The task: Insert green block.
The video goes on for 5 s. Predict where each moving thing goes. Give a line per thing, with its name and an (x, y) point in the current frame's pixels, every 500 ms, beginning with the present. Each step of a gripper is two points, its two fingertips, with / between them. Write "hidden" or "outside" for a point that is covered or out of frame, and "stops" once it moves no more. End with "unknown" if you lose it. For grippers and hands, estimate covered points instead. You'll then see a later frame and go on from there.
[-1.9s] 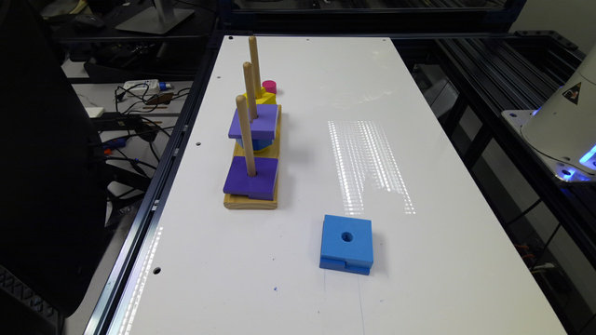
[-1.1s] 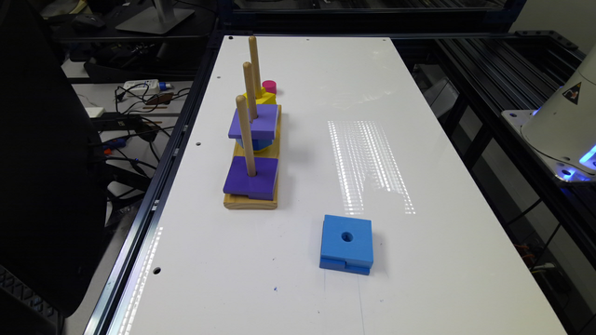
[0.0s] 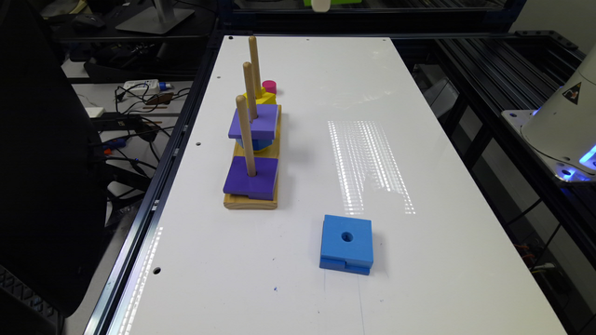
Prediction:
green square block: (333, 1) (315, 15) (292, 40) (274, 60) (264, 71) stops
white robot gripper: (321, 10)/(320, 0) (302, 41)/(304, 20) (280, 68)/(284, 46) (262, 90)/(269, 67) (253, 101)/(261, 77) stops

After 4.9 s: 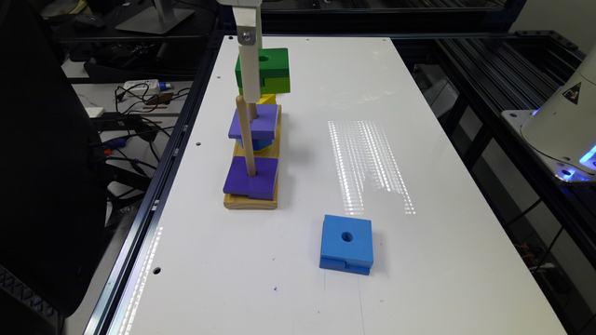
green square block: (263, 71) (263, 75) (259, 77) (251, 79) (250, 83) stops
white robot gripper: (251, 100)/(260, 76) (252, 105)/(260, 81) (249, 107)/(257, 83) (241, 108)/(250, 84) (240, 112)/(250, 87) stops

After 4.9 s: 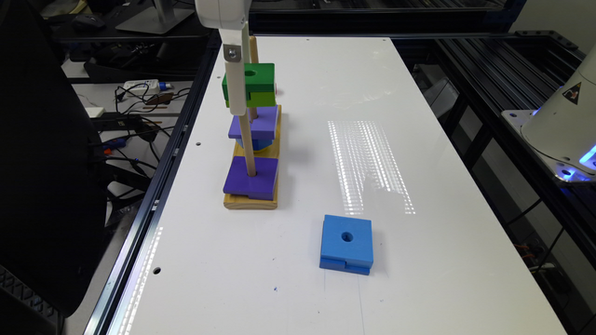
green square block: (249, 86) (249, 85) (249, 85) (248, 85) (239, 86) (235, 87) (235, 87) (235, 88) stops
white robot gripper: (238, 114)/(248, 89) (238, 113)/(248, 89) (238, 113)/(248, 88) (237, 113)/(247, 88) (228, 113)/(239, 89) (224, 114)/(235, 90) (223, 114)/(235, 90) (224, 115)/(235, 91) stops

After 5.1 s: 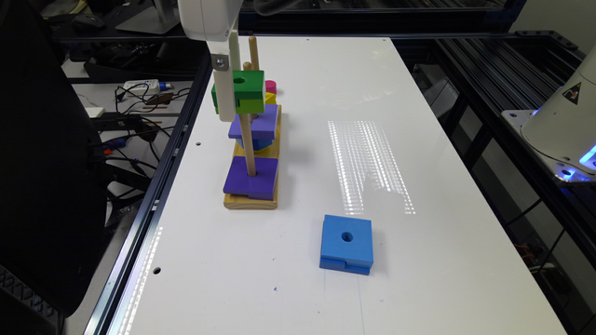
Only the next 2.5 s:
green square block: (238, 92) (240, 96) (240, 99) (241, 102) (241, 106) (241, 108)
white robot gripper: (227, 119)/(238, 95) (228, 123)/(240, 99) (229, 126)/(240, 102) (230, 130)/(241, 105) (230, 133)/(241, 109) (231, 136)/(241, 111)

